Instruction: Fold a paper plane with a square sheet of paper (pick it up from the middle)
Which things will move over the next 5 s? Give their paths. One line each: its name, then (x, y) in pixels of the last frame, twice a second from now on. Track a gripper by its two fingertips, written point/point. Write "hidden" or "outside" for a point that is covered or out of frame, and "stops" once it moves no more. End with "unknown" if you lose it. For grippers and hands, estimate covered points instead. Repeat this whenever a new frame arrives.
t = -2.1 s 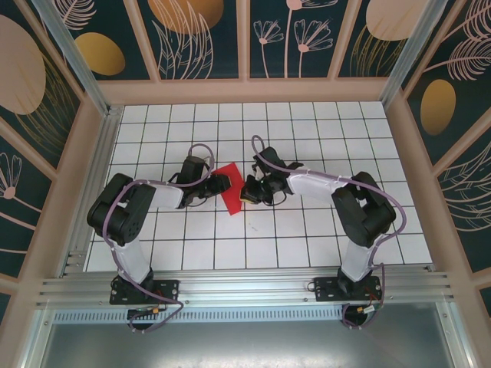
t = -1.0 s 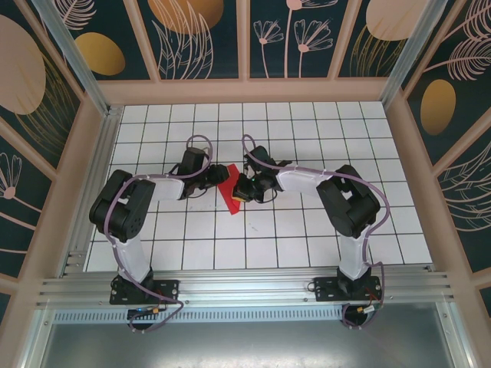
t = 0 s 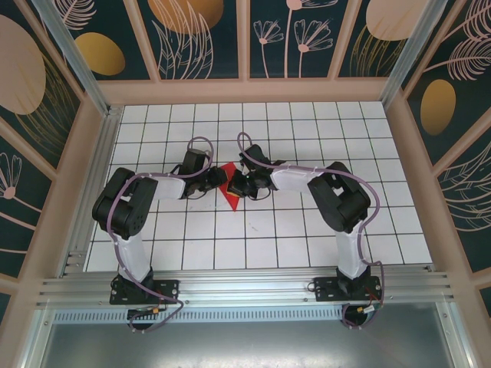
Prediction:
robot's left gripper: (221, 179)/(226, 178) (222, 179)/(226, 178) (221, 179)/(226, 178) (222, 179)/(226, 177) (222, 179)/(226, 177) (221, 178)/(225, 177) (219, 174)/(224, 172) (220, 186)/(224, 184) (220, 190)/(224, 189) stops

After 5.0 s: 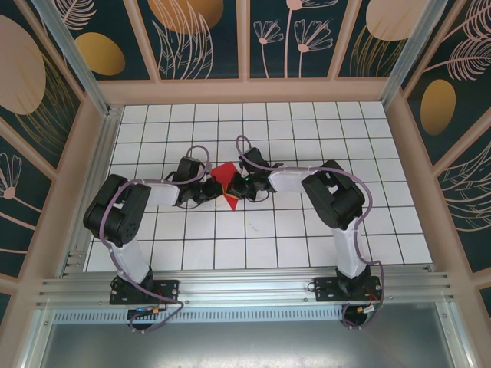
robot's right gripper: (228, 194)/(228, 194) (228, 197)/(228, 197) (230, 202)/(230, 203) (230, 204)/(231, 204) (230, 206)/(231, 206) (228, 205)/(229, 206) (229, 202)/(231, 203) (239, 185)/(245, 188) (236, 183)/(243, 185) (236, 186)/(242, 187) (234, 181)/(240, 183)

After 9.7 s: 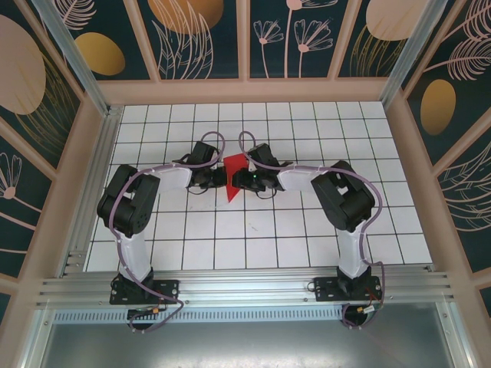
robot's right gripper: (234, 183)/(241, 185) (236, 184)/(242, 185) (237, 185)/(242, 185) (237, 184)/(242, 185) (237, 184)/(242, 185) (236, 184)/(242, 185) (232, 190)/(234, 191) (228, 196)/(229, 196) (228, 197)/(229, 197) (228, 197)/(229, 198) (238, 181)/(239, 181)

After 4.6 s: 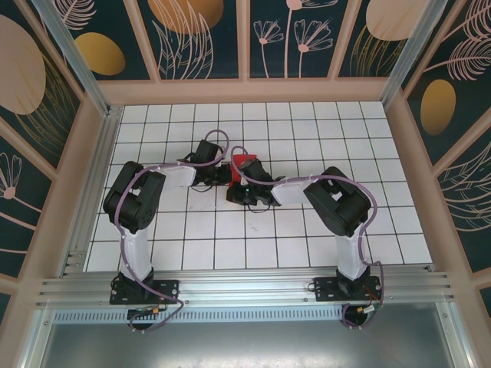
robot's left gripper: (229, 178)/(229, 178) (229, 178)/(229, 178) (229, 178)/(229, 178) (229, 177)/(229, 177) (225, 168)/(229, 167) (235, 190)/(235, 190) (234, 194)/(234, 194) stops
robot's right gripper: (228, 197)/(229, 198) (242, 178)/(243, 179) (240, 186)/(241, 186) (241, 186)/(242, 187) (241, 186)/(242, 187) (241, 186)/(242, 187) (240, 186)/(241, 186) (240, 184)/(241, 184) (244, 176)/(244, 176) (256, 165)/(257, 165) (242, 179)/(243, 179)

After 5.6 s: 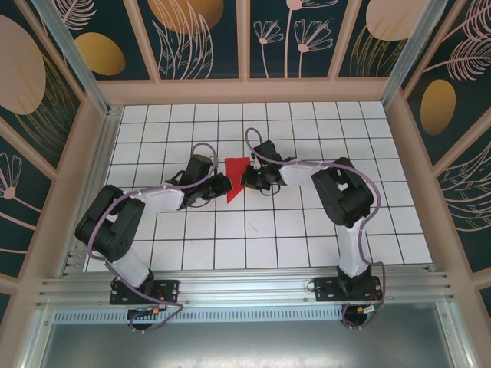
red folded paper: (236, 176) (234, 189) (233, 194) (234, 193) (237, 191) (240, 190) stops
robot's left gripper: (228, 186)/(230, 185) (230, 193)/(231, 193) (228, 201)/(229, 201) (228, 195)/(230, 195) (230, 207)/(231, 207) (229, 209)/(231, 208) (228, 202)/(234, 200) (228, 198)/(231, 197) (228, 198)/(231, 197) stops
robot's right gripper: (243, 183)/(244, 184) (241, 199)/(242, 199) (237, 193)/(239, 194) (239, 199)/(240, 199) (244, 196)/(246, 197) (239, 181)/(251, 188) (249, 186)/(268, 195) (247, 192)/(259, 198) (243, 194)/(253, 199) (237, 193)/(243, 196) (242, 196)/(243, 197)

